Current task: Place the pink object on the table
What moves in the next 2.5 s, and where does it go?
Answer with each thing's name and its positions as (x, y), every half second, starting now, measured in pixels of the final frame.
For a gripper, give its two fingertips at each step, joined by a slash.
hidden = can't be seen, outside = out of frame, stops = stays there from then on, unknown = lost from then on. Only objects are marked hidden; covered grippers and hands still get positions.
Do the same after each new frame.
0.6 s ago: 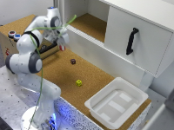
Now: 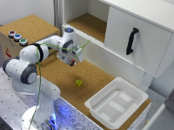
dark pink die: (72, 64) (76, 66) (80, 69) stops
gripper: (75, 61)/(73, 59) (81, 66)/(78, 64) (83, 68)/(80, 66) (84, 67)/(80, 64) (85, 67)/(79, 62) (85, 67)/(79, 62)

